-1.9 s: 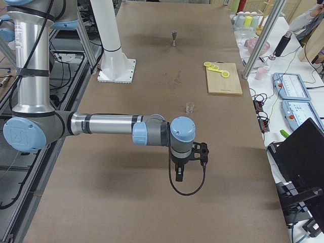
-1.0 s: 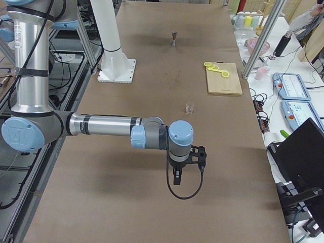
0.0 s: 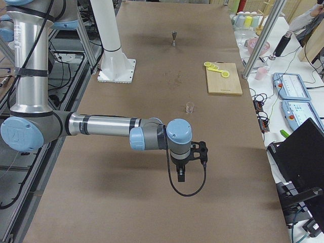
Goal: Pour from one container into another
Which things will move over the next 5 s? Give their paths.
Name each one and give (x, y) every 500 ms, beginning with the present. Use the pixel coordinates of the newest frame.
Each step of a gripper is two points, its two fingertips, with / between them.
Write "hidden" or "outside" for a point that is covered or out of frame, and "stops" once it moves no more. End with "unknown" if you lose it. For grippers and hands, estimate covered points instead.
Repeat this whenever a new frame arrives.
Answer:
robot's left gripper: outside/(177, 1) outside/(177, 1) outside/(179, 1) outside/(182, 1) (180, 0)/(181, 5) (174, 3)/(176, 8) (167, 13)/(169, 18) (160, 21)/(162, 25) (157, 26)/(158, 31) (164, 25)/(165, 30) (168, 29)/(170, 34)
robot's right gripper: (181, 160)/(181, 178) (183, 154)/(185, 173) (187, 146)/(192, 163) (191, 129)/(200, 143) (189, 114)/(201, 126) (187, 114)/(199, 122) (182, 112)/(196, 116) (184, 110)/(198, 113) (187, 111)/(201, 114) (182, 109)/(196, 113) (180, 108)/(194, 112)

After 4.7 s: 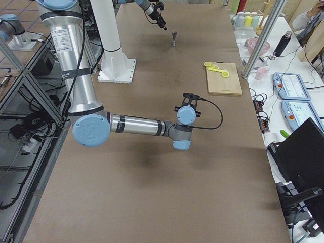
robot's left gripper: (167, 25)/(167, 31) (169, 31)/(170, 36) (169, 34)/(170, 38) (169, 36)/(170, 41) (171, 36)/(172, 41) (171, 38)/(172, 44) (173, 37)/(174, 43) (174, 37)/(175, 41) (175, 36)/(176, 41) (176, 37)/(177, 40) (176, 39)/(177, 41)

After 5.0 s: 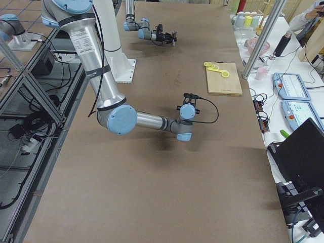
steel jigger: (174, 38) (177, 36) (179, 34) (182, 42) (180, 45) (179, 47) (178, 50) (174, 52) (169, 55) (167, 56) hidden
robot's left gripper: (176, 39)/(177, 41) (179, 36)/(179, 37) (182, 35)/(182, 36) (184, 43)/(184, 44) (188, 48)/(187, 49) (186, 50)/(184, 52) (181, 53)/(179, 54) (177, 54)/(175, 55) (170, 60)/(168, 60) stops
robot's right gripper: (183, 108)/(195, 110) (183, 108)/(194, 110) (184, 108)/(193, 110) (186, 108)/(192, 109) (188, 106)/(195, 108) (194, 103)/(201, 104) (199, 94)/(207, 95) (199, 80)/(206, 81) (197, 72)/(204, 74) (195, 69)/(203, 71) (194, 68)/(202, 70)

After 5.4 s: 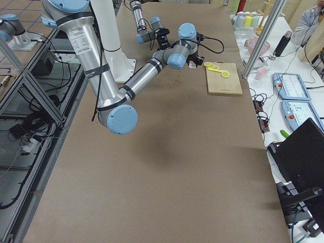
small clear glass cup: (192, 63) (185, 59) (178, 55) (176, 53) stops
robot's right gripper: (190, 65)/(197, 67) (179, 61)/(186, 62) (173, 57)/(180, 58) stops

